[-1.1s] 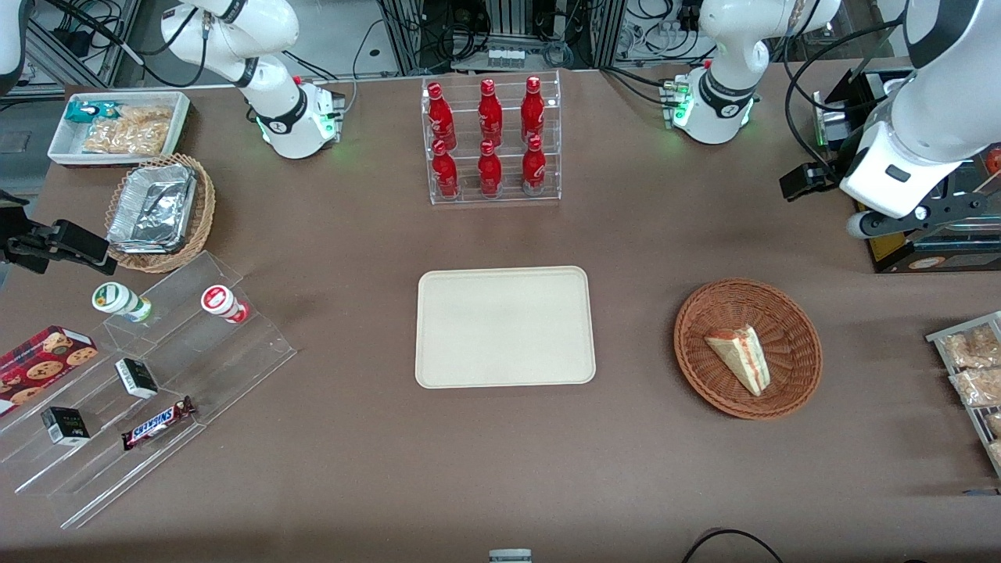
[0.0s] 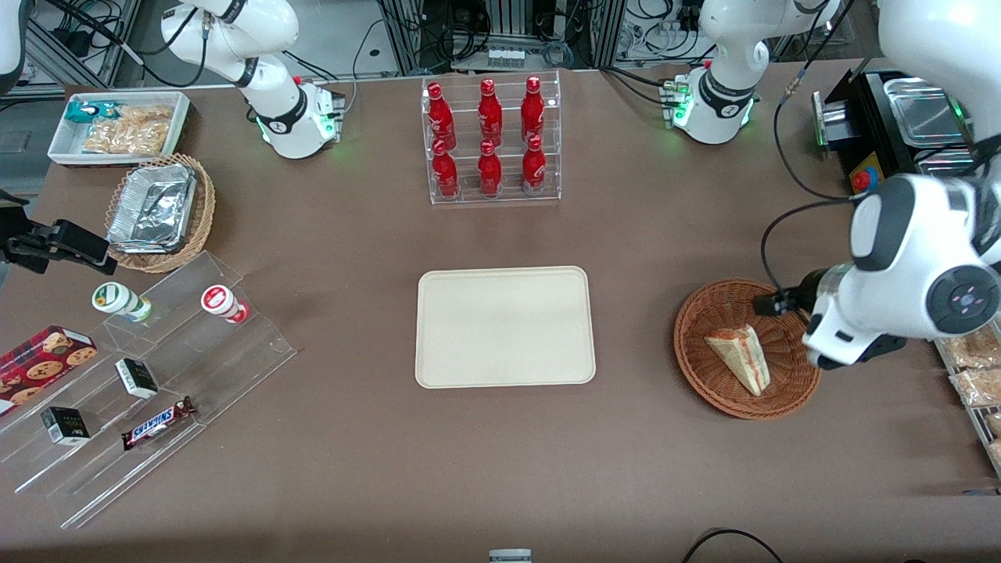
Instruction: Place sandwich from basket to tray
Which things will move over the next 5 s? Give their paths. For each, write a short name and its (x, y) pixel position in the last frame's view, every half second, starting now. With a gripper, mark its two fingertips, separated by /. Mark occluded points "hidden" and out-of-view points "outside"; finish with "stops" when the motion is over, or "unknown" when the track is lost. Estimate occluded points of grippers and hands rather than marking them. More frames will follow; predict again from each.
triangular sandwich: (741, 357) (741, 357) (741, 357) (731, 357) (657, 356) (557, 327) (516, 322) stops
gripper: (760, 300)/(809, 284) (731, 344)/(769, 322) (721, 358)/(753, 333) (728, 354)/(739, 344) (640, 336)/(647, 333) (535, 301)/(542, 300) (509, 303)/(516, 302) (500, 312)/(522, 309) (513, 318)/(558, 309) (655, 303)/(709, 294) (801, 264)/(860, 249)

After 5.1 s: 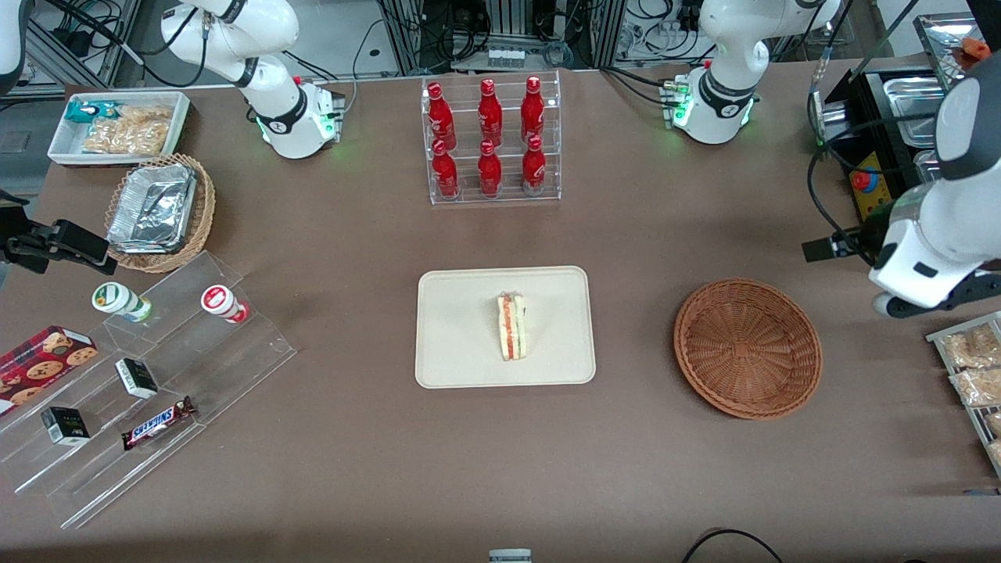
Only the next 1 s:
gripper: (810, 251)/(870, 235) (800, 205)/(863, 190) (802, 196)/(867, 185)

